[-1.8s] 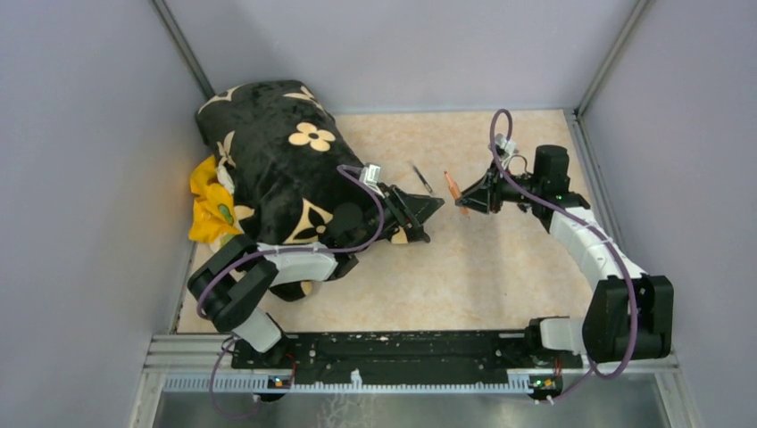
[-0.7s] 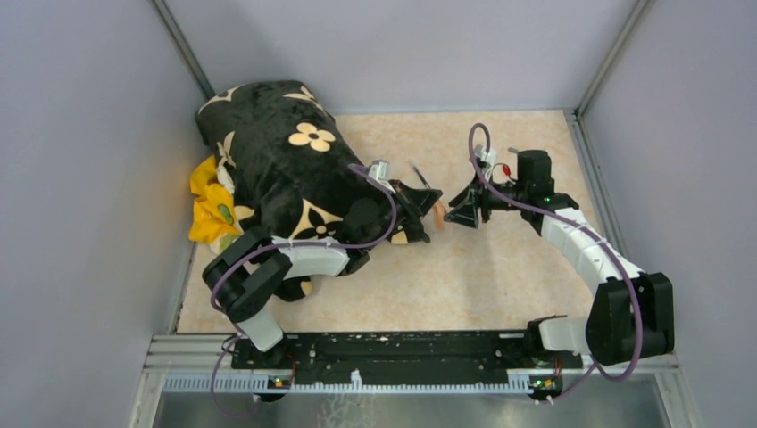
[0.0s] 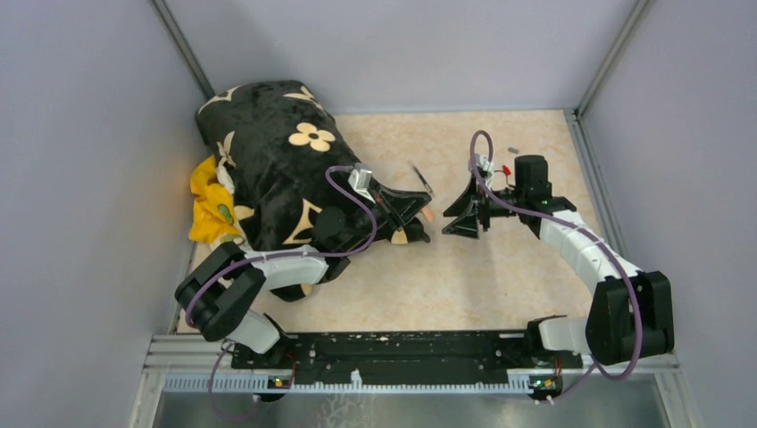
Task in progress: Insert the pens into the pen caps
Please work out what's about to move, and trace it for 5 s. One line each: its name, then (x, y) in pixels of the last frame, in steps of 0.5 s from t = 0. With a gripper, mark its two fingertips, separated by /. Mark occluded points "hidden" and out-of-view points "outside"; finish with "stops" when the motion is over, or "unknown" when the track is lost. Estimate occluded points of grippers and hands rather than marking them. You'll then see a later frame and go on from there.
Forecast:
orange highlighter pen: (426, 212) (424, 209) (423, 210) (424, 216) (425, 224) (423, 223) (421, 221) (422, 221) (427, 216) (433, 200) (439, 179)
robot's left gripper: (429, 194)/(429, 194) (427, 191)/(427, 191) (427, 190)/(427, 190) (429, 196)/(429, 196) (429, 199)/(429, 199) (428, 199)/(428, 199) (428, 199)/(428, 199) (427, 200)/(427, 200) (412, 188)/(423, 188) (401, 213)/(412, 217) (420, 227)/(424, 220)
robot's right gripper: (441, 229)/(442, 215) (427, 232)/(427, 225) (422, 229)/(423, 222) (422, 224)/(424, 215) (424, 223)/(425, 219) (424, 228)/(426, 217) (423, 229)/(425, 221) (422, 227)/(424, 222) (426, 225)/(427, 221) (441, 213)/(443, 209) (443, 184)/(445, 180)

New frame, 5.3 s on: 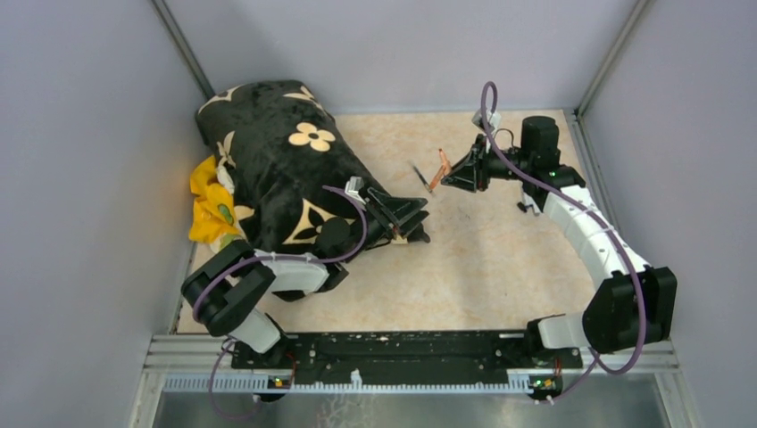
orange highlighter pen: (440, 174) (435, 182) (434, 187) (434, 199) (437, 199) (438, 199) (435, 196) (432, 192) (430, 187) (435, 198) (435, 200)
robot's left gripper: (427, 211)/(426, 200) (436, 192)/(429, 176) (429, 182)/(421, 167) (429, 186)/(426, 172) (427, 188)/(432, 179) (428, 194)/(436, 187) (435, 194)/(437, 193) (437, 191)/(438, 191) (427, 182)/(428, 183) (434, 193)/(435, 195) (436, 196)/(437, 198)
robot's right gripper: (442, 179)/(444, 175) (439, 187)/(440, 183) (441, 197)/(443, 193) (444, 215)/(445, 210) (447, 213)/(449, 207) (446, 215)/(449, 209) (447, 216)/(449, 211) (443, 218)/(449, 205) (447, 233)/(453, 211) (442, 228)/(444, 213) (441, 225)/(442, 219)

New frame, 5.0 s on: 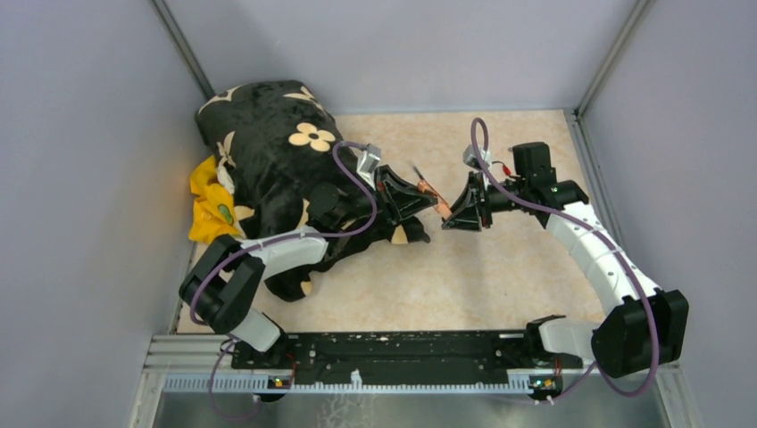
orange highlighter pen: (435, 200) (436, 201) (436, 203) (436, 206) (441, 205) (447, 207) (451, 205) (450, 192) (440, 191) stops
robot's left gripper: (437, 196)/(437, 198) (436, 191)/(438, 199) (432, 185)/(432, 187) (439, 196)/(439, 196) (442, 197)/(442, 197) (447, 193)/(451, 199) (396, 166)/(414, 185) (377, 182)/(400, 199) (374, 194)/(395, 208) (375, 208)/(389, 217) (382, 198)/(393, 204)
robot's right gripper: (441, 224)/(441, 220) (441, 224)/(441, 222) (441, 225)/(441, 223) (440, 226)/(439, 224) (441, 225)/(441, 224) (449, 226)/(449, 224) (453, 224)/(454, 223) (452, 202)/(454, 201) (444, 197)/(451, 195) (460, 174)/(474, 163) (472, 175)/(496, 151)

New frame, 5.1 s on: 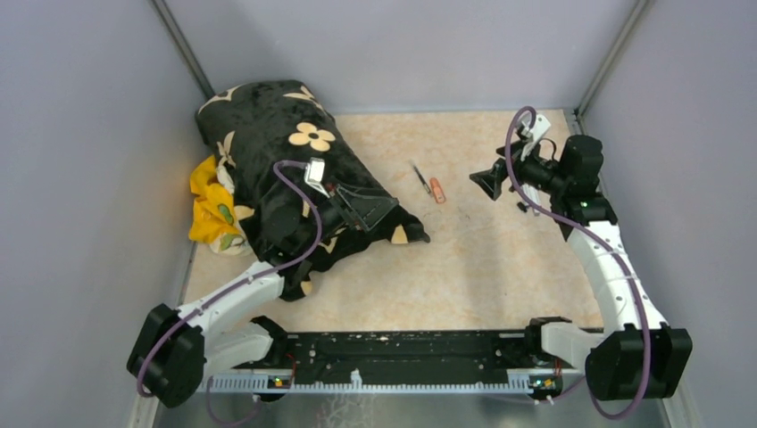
robot's left gripper: (386, 191)/(396, 199) (437, 112)/(449, 134) (474, 70)/(486, 104) (489, 126)/(493, 156) (476, 150)/(478, 174) (474, 155)/(476, 178) stops
robot's right gripper: (471, 174)/(496, 151) (494, 169)/(520, 156) (499, 182)/(524, 174) (522, 189)/(532, 188) (534, 198)/(538, 198) (533, 203)/(537, 203) (536, 204)/(540, 204) stops

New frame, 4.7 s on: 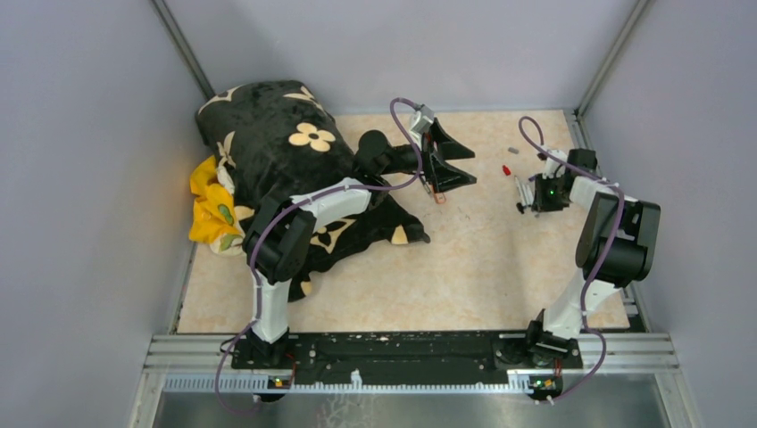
white pen with grey end: (532, 199) (530, 193) (528, 187) (516, 179) (494, 168) (480, 167) (470, 170) (465, 173) stops
robot's left gripper: (475, 155)/(476, 179) (475, 156)/(476, 180) (478, 169)/(477, 185) (479, 168)/(479, 181) (484, 173)/(487, 181) (480, 170)/(482, 175) (475, 173)/(476, 176) (470, 175)/(472, 177) stops
robot's right gripper: (533, 209)/(537, 208) (536, 208)/(538, 208) (535, 201)/(536, 201) (526, 192)/(527, 192) (502, 176)/(503, 176) (478, 179)/(478, 178) (470, 183)/(470, 182) (467, 185)/(468, 185) (466, 188)/(466, 188) (465, 195)/(469, 190) (458, 201)/(459, 200)

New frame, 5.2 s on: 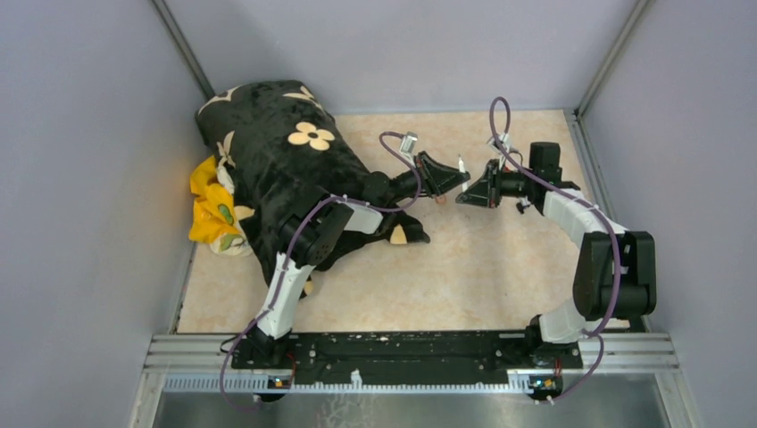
white pen with grey end: (462, 175) (462, 170) (459, 174) (453, 166) (452, 167) (452, 170) (450, 171) (448, 172) (447, 174) stops
robot's left gripper: (467, 173)/(468, 174) (470, 174)/(471, 175) (465, 176)/(466, 177) (459, 165)/(459, 167) (458, 170)/(459, 173) (458, 172)/(458, 175) (454, 174)/(455, 177) (454, 174)/(454, 176) (453, 176)/(454, 178) stops
robot's right gripper: (456, 198)/(456, 198) (453, 195)/(453, 195) (459, 197)/(464, 188) (502, 170)/(513, 153) (523, 153)/(528, 137) (517, 156)/(520, 145) (512, 156)/(515, 148) (512, 150)/(514, 145) (510, 156)/(512, 152) (504, 161)/(507, 156) (504, 137)/(514, 135)

